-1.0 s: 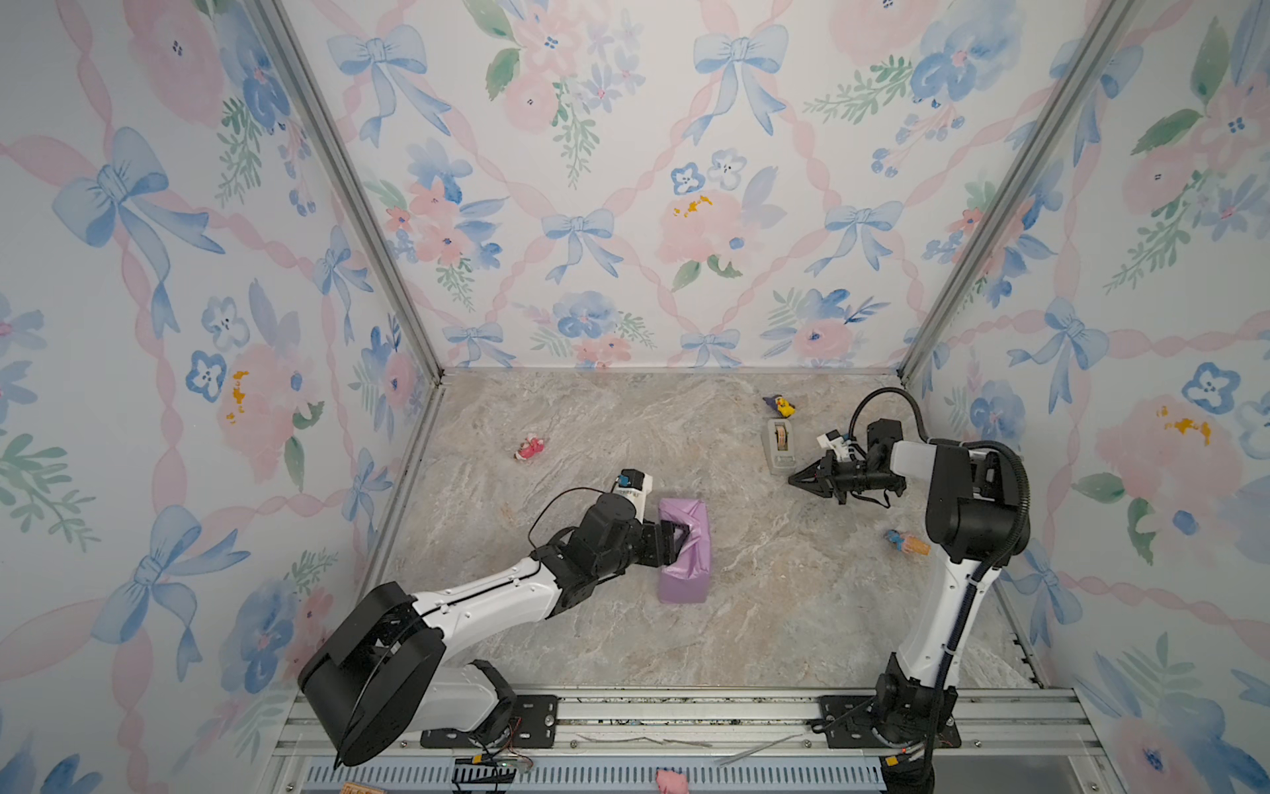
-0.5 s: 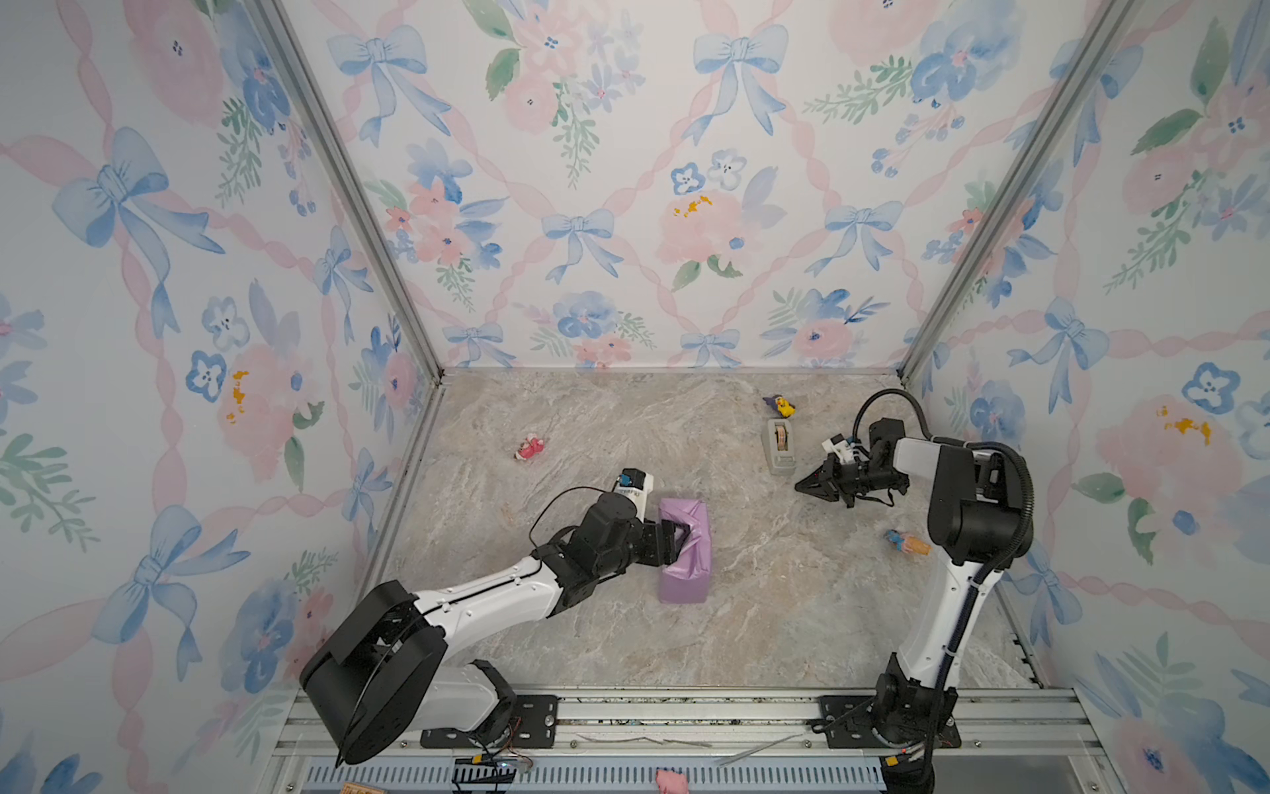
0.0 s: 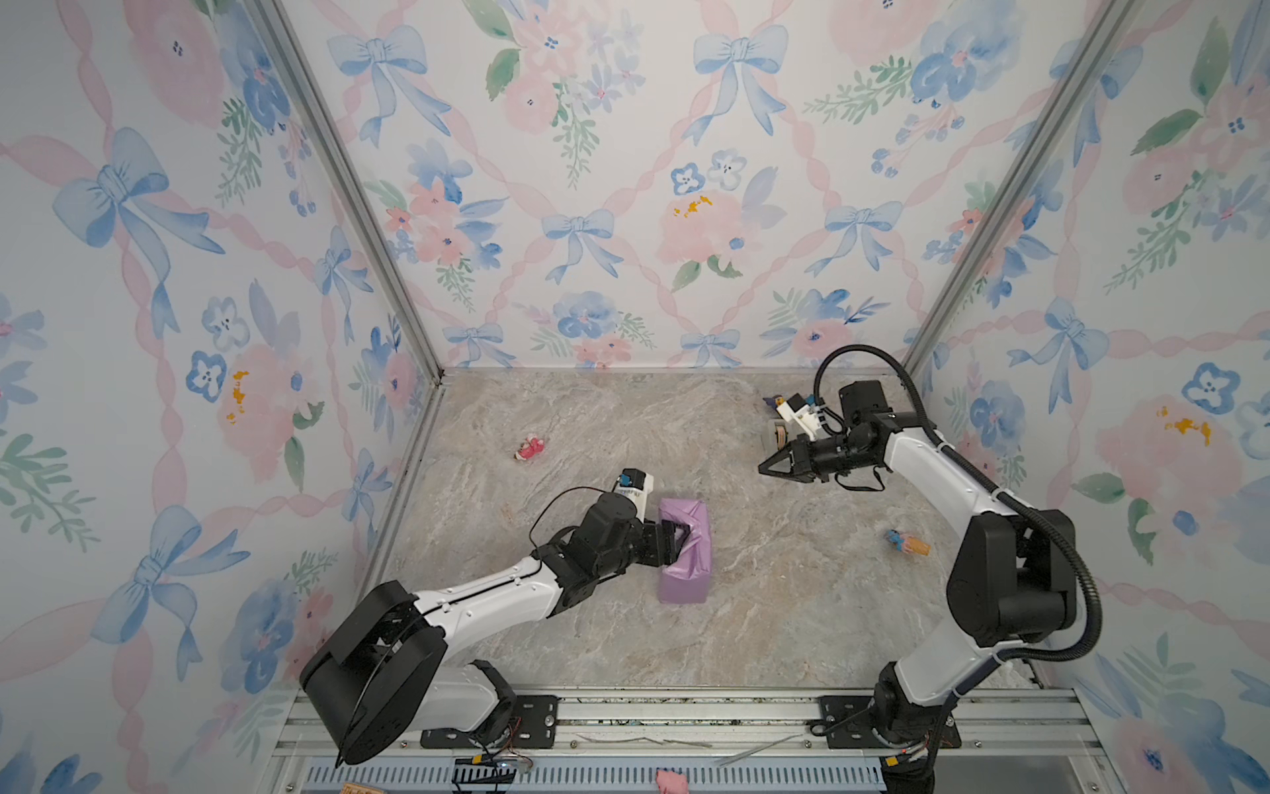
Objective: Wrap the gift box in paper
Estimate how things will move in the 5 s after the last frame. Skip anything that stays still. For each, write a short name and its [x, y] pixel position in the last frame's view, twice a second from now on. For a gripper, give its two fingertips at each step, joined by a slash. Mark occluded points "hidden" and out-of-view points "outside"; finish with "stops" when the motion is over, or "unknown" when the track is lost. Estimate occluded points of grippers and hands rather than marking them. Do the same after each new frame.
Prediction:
robot's left gripper: [654, 526]/[686, 530] [654, 526]/[686, 530] [654, 526]/[686, 530] [655, 525]/[686, 530] [641, 520]/[670, 526] [684, 521]/[688, 523] stops
robot's right gripper: [759, 471]/[759, 471] [710, 523]/[710, 523] [701, 534]/[701, 534] [700, 539]/[700, 539] [700, 539]/[701, 539] [700, 539]/[701, 539] [701, 539]/[701, 539] [701, 539]/[701, 539] [703, 537]/[707, 538] stops

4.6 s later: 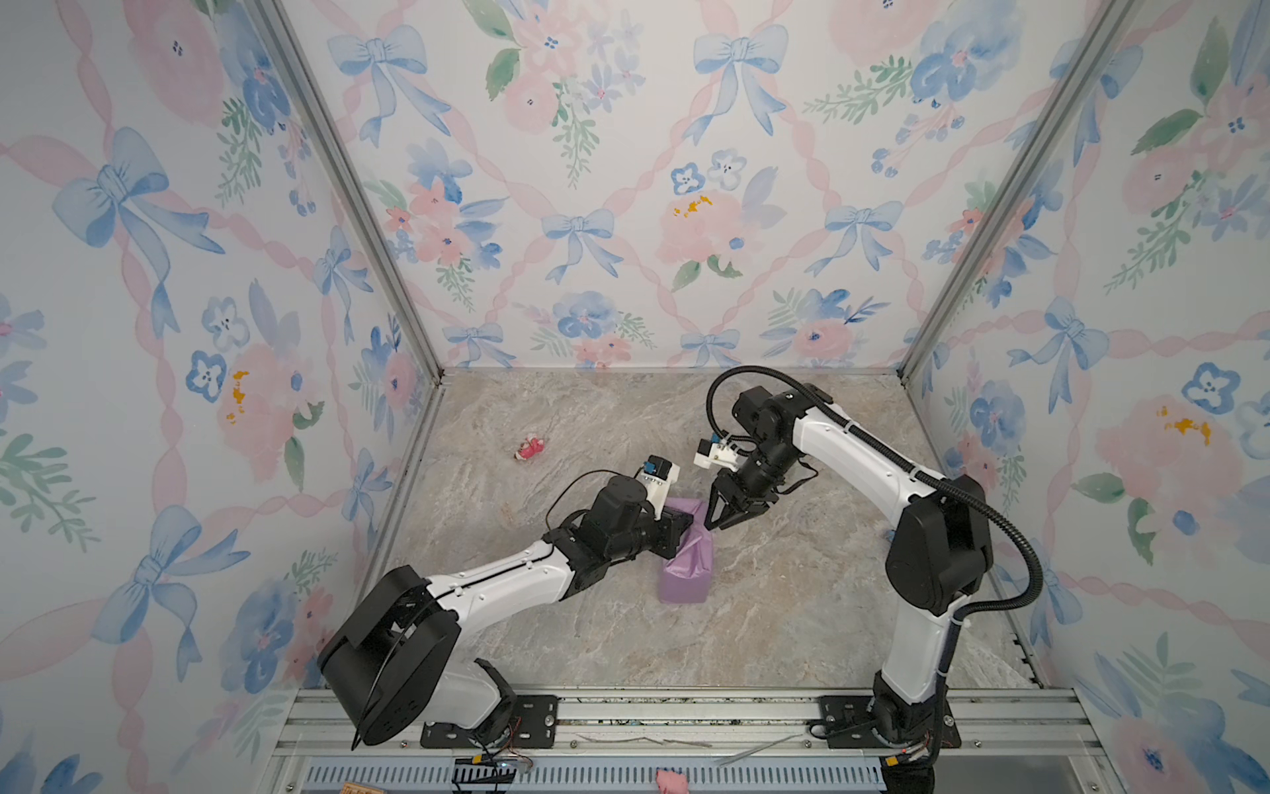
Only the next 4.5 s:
purple paper-wrapped gift box: [683, 550] [683, 550] [683, 550] [681, 549] [669, 550] [652, 560] [669, 560] [685, 558] stops
robot's left gripper: [690, 519]/[690, 519] [690, 520]/[690, 520] [689, 519]/[690, 519] [685, 518]/[686, 518] [651, 516]/[654, 516] [580, 533]/[599, 530] [608, 560]/[625, 560] [519, 483]/[572, 478] [470, 511]/[521, 503] [487, 476]/[535, 474]
robot's right gripper: [707, 527]/[720, 527] [704, 538]/[711, 537] [707, 539]/[713, 540] [713, 540]/[719, 542] [712, 534]/[722, 536] [752, 484]/[763, 487] [808, 475]/[820, 480] [843, 472]/[883, 490] [822, 473]/[866, 478] [817, 475]/[862, 477]

